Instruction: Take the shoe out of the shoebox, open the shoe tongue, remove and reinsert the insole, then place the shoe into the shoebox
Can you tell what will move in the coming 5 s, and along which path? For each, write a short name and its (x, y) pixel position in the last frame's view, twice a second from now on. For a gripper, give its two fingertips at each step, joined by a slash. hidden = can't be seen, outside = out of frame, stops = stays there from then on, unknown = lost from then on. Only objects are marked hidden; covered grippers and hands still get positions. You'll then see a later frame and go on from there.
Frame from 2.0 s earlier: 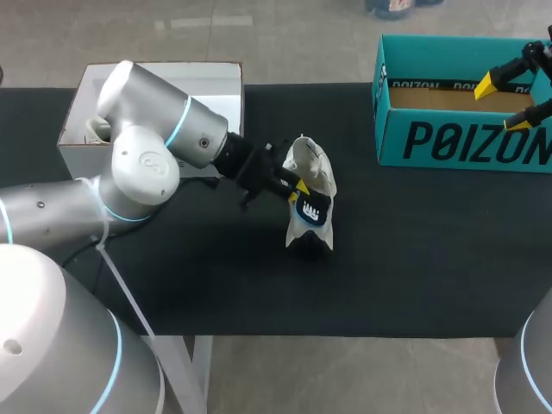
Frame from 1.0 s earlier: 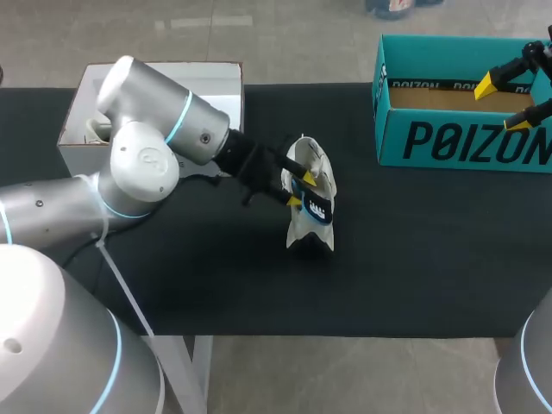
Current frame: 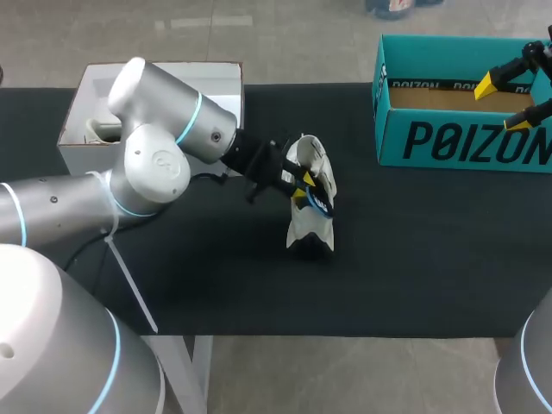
left gripper: (308, 196)/(315, 186) (305, 201)/(310, 196) (308, 194)/(312, 190) (306, 205)/(320, 185) (308, 201)/(313, 196) (310, 199)/(317, 191) (305, 204)/(316, 189) (307, 203)/(312, 198) (299, 198)/(312, 183) (308, 191)/(311, 190) (302, 204)/(305, 203)

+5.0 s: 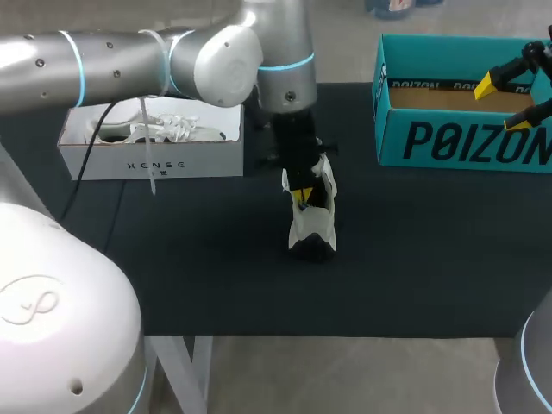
left gripper: (302, 204)/(305, 203) (305, 214)/(309, 214) (312, 221)/(315, 221) (312, 213)/(315, 213) (309, 226)/(312, 226) (311, 225)/(315, 225) (310, 226)/(314, 226) (309, 227)/(313, 227) (311, 210)/(314, 209) (311, 200)/(315, 199) (307, 198)/(311, 198)

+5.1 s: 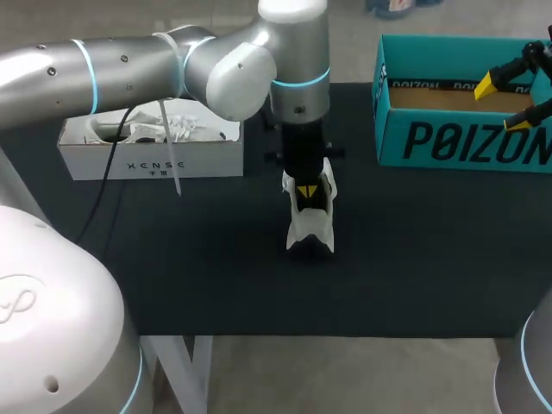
left gripper: (306, 198)/(310, 198) (303, 194)/(315, 193) (285, 194)/(331, 192) (285, 194)/(331, 192) (285, 186)/(332, 185) (284, 177)/(331, 175) (281, 155)/(326, 151) (296, 149)/(313, 147) (301, 160)/(304, 160) (298, 179)/(302, 179) (307, 157)/(310, 157)

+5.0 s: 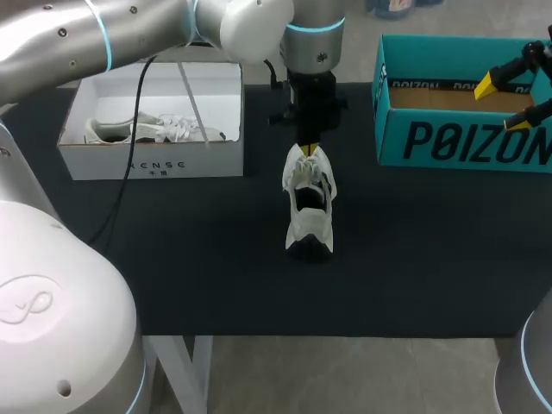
white and black sneaker: (310, 201) (310, 201) (310, 201) (310, 201) (310, 201) (310, 201) (310, 201) (310, 201) (310, 201) (308, 200) (304, 191)
left gripper: (307, 157)/(310, 157) (309, 155)/(312, 156) (306, 171)/(309, 173) (310, 177)/(312, 179) (317, 189)/(317, 191) (310, 183)/(311, 185) (310, 184)/(310, 196) (314, 191)/(314, 219) (313, 208)/(313, 244) (311, 224)/(311, 259) (310, 232)/(308, 248)

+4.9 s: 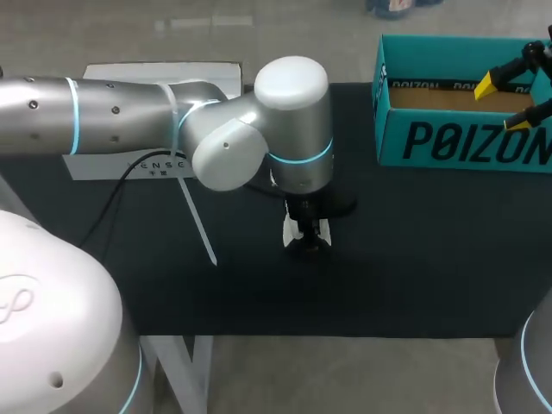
white and black sneaker: (302, 195) (312, 175) (317, 169) (309, 160) (299, 151) (281, 138) (207, 119) (157, 84) (153, 76) (148, 69) (160, 91)
left gripper: (311, 235)/(311, 253) (303, 216)/(295, 230) (296, 210)/(285, 221) (275, 193)/(262, 201) (252, 172)/(235, 178) (220, 149)/(201, 152) (141, 116)/(122, 119) (93, 83)/(73, 84) (94, 77)/(74, 77) (94, 70)/(75, 71) (109, 94)/(90, 95)

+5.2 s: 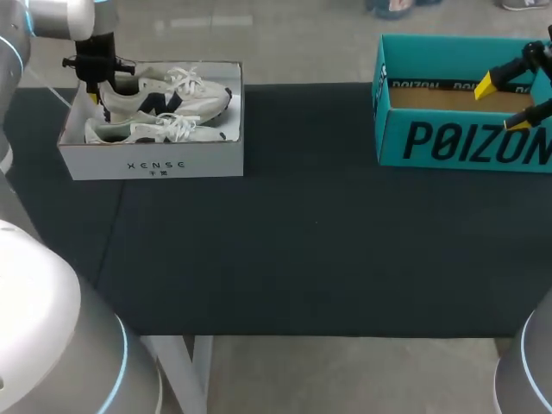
left gripper: (116, 103)/(97, 104) (123, 105)/(93, 105) (129, 99)/(87, 98) (122, 114)/(78, 113) (112, 135)/(66, 133) (108, 132)/(63, 133) (107, 135)/(64, 136) (105, 138)/(72, 139) (103, 141)/(80, 141) (101, 143)/(80, 146) (98, 145)/(85, 148)

